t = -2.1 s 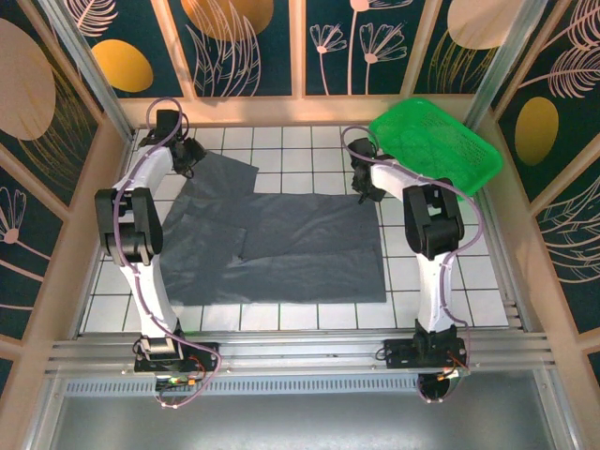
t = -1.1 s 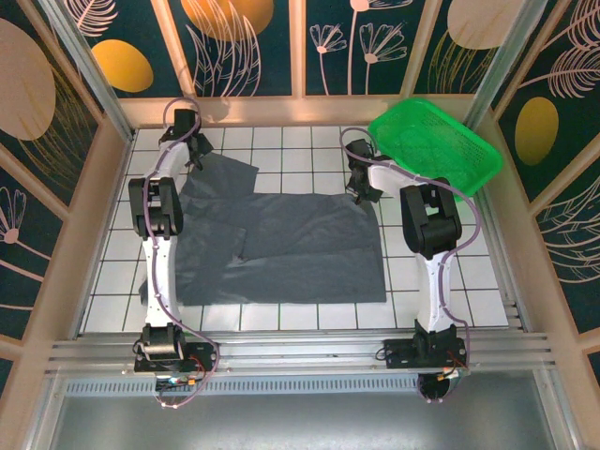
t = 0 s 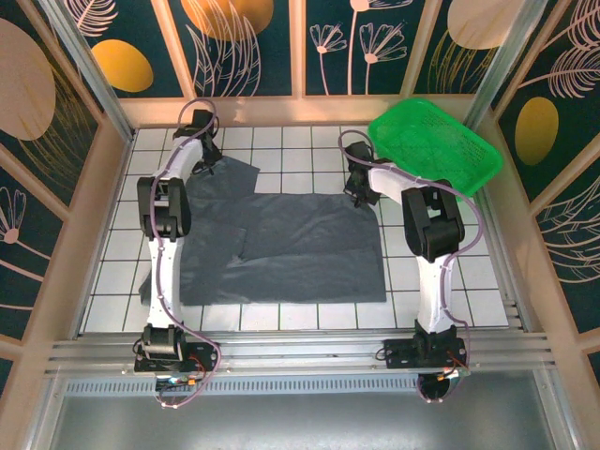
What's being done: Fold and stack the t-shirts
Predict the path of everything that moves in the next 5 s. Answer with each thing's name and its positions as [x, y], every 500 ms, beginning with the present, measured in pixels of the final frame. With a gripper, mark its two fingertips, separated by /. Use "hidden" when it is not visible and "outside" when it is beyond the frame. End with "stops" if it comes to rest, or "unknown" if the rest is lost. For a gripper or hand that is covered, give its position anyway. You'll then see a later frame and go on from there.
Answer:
dark grey t-shirt: [262, 240] [262, 245] [264, 257] [265, 264] [265, 265] [265, 267] [266, 266] [267, 263] [268, 260] [270, 242] [271, 230]
robot's left gripper: [203, 164]/[204, 164] [184, 173]/[185, 173] [153, 229]/[153, 229] [141, 252]/[141, 252] [140, 265]/[140, 265] [146, 280]/[146, 279] [147, 280]/[147, 280] [145, 249]/[153, 235] [182, 241]/[189, 231] [180, 199]/[190, 187] [210, 207]/[220, 199]
robot's right gripper: [363, 194]/[363, 194] [367, 195]/[367, 195] [375, 226]/[375, 226] [381, 236]/[381, 236] [387, 249]/[387, 249] [387, 257]/[387, 257] [383, 266]/[392, 269] [375, 246]/[382, 250] [365, 243]/[373, 248] [353, 191]/[368, 197] [321, 185]/[336, 190]

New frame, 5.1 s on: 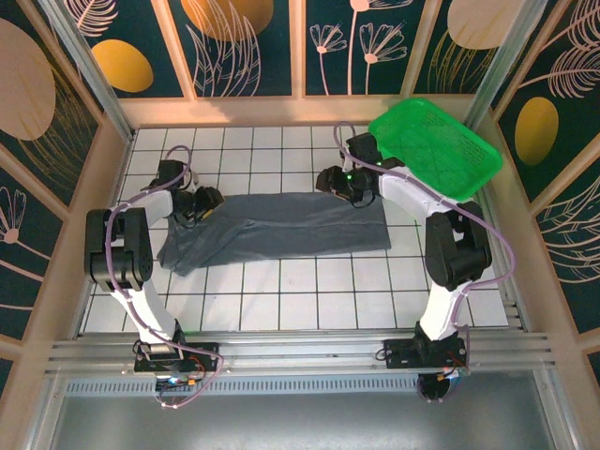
robot's left gripper: [211, 210]/[221, 202] [217, 220]/[224, 215] [224, 222]/[224, 222] [240, 236]/[241, 236] [240, 259]/[255, 248] [180, 248]/[192, 237] [178, 256]/[189, 248] [183, 250]/[186, 247] [183, 240]/[183, 240] [175, 214]/[176, 214] [164, 221]/[179, 211]
robot's right gripper: [320, 187]/[335, 193] [318, 185]/[334, 192] [320, 190]/[335, 197] [321, 193]/[336, 200] [321, 194]/[336, 201] [313, 195]/[328, 201] [304, 195]/[317, 201] [303, 195]/[317, 201] [304, 195]/[317, 201] [306, 194]/[319, 200] [329, 195]/[341, 200]

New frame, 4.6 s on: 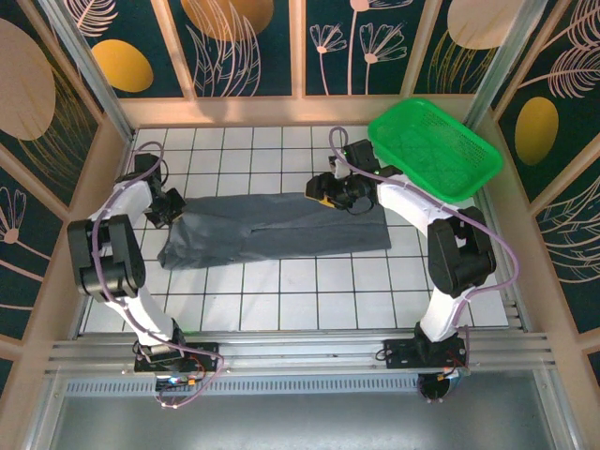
dark grey t-shirt: [271, 229] [270, 228] [273, 222] [293, 218] [310, 222] [310, 225] [310, 225] [311, 225] [314, 212] [314, 196] [313, 187]
robot's left gripper: [176, 216]/[177, 216] [161, 221]/[176, 210] [207, 234]/[212, 228] [253, 165]/[259, 158] [303, 155]/[312, 143] [265, 229]/[278, 222] [256, 294]/[272, 290] [269, 304]/[274, 303] [279, 299]/[279, 299] [288, 209]/[288, 209] [280, 183]/[296, 172]
robot's right gripper: [307, 194]/[320, 200] [341, 196]/[350, 200] [358, 205]/[365, 207] [338, 265]/[347, 266] [305, 272]/[321, 277] [326, 304]/[344, 308] [329, 313]/[336, 314] [329, 312]/[329, 312] [334, 301]/[335, 301] [335, 212]/[335, 212] [330, 179]/[347, 187]

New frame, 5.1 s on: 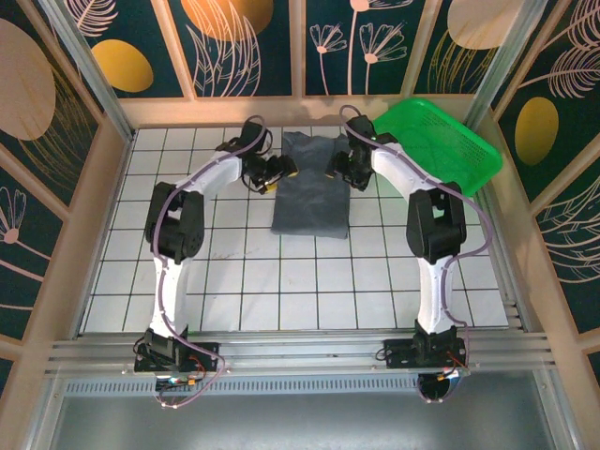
robot's left gripper: [276, 186]/[293, 174] [264, 238]/[274, 228] [268, 229]/[278, 218] [272, 219]/[282, 209] [269, 183]/[280, 174] [275, 178]/[282, 172] [277, 177]/[283, 172] [281, 173]/[281, 173] [283, 167]/[283, 167] [288, 160]/[288, 160] [270, 177]/[287, 167]
robot's right gripper: [332, 175]/[351, 184] [337, 223]/[353, 232] [336, 211]/[348, 216] [337, 207]/[344, 210] [342, 204]/[348, 207] [343, 176]/[350, 179] [340, 169]/[346, 172] [342, 169]/[342, 169] [348, 162]/[348, 162] [351, 165]/[351, 165] [349, 175]/[363, 182]

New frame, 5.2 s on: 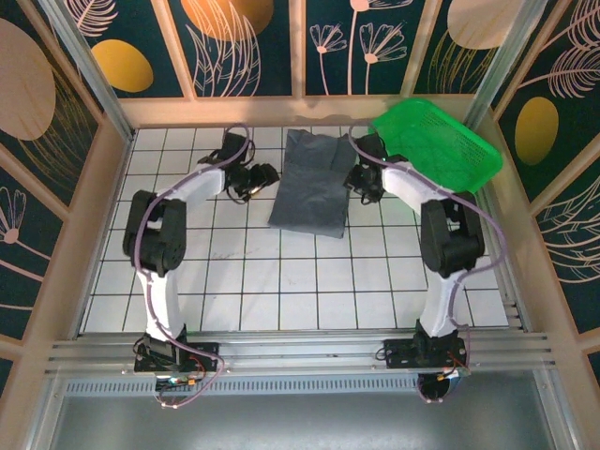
dark grey t-shirt: [314, 184] [314, 184] [314, 184] [313, 194] [311, 214] [311, 196] [313, 190] [315, 187] [315, 187] [305, 177] [274, 166]
robot's left gripper: [259, 192]/[275, 181] [265, 228]/[278, 214] [276, 226]/[280, 222] [278, 240]/[278, 239] [276, 235]/[276, 235] [280, 173]/[280, 173] [292, 157]/[292, 156] [273, 164]/[287, 149] [302, 221]/[314, 200] [314, 203]/[314, 201] [237, 168]/[237, 167]
robot's right gripper: [352, 185]/[366, 193] [338, 226]/[352, 235] [336, 231]/[340, 236] [339, 247]/[339, 247] [336, 253]/[336, 253] [346, 197]/[346, 197] [349, 176]/[349, 176] [352, 154]/[366, 168] [359, 175]/[373, 191] [360, 183]/[373, 200] [357, 182]/[370, 198]

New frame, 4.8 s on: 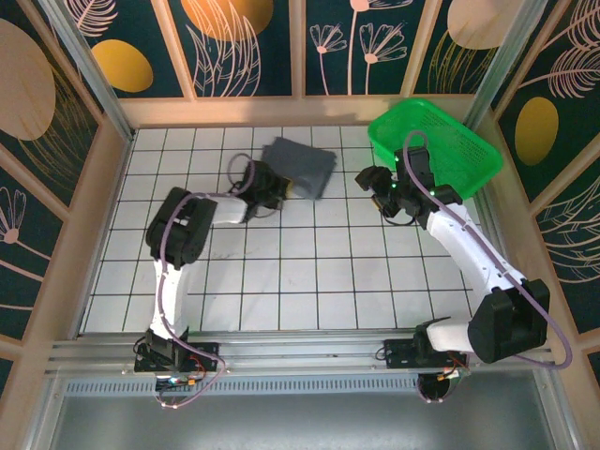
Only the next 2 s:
dark grey t-shirt: [294, 168] [244, 164] [194, 161] [173, 159] [173, 159]
robot's left gripper: [289, 186]/[289, 185] [179, 163]/[179, 162] [173, 188]/[181, 167] [195, 176]/[211, 150] [155, 226]/[187, 212]
robot's right gripper: [359, 181]/[372, 198] [351, 182]/[364, 196] [339, 164]/[354, 181] [393, 152]/[417, 174] [411, 218]/[443, 229]

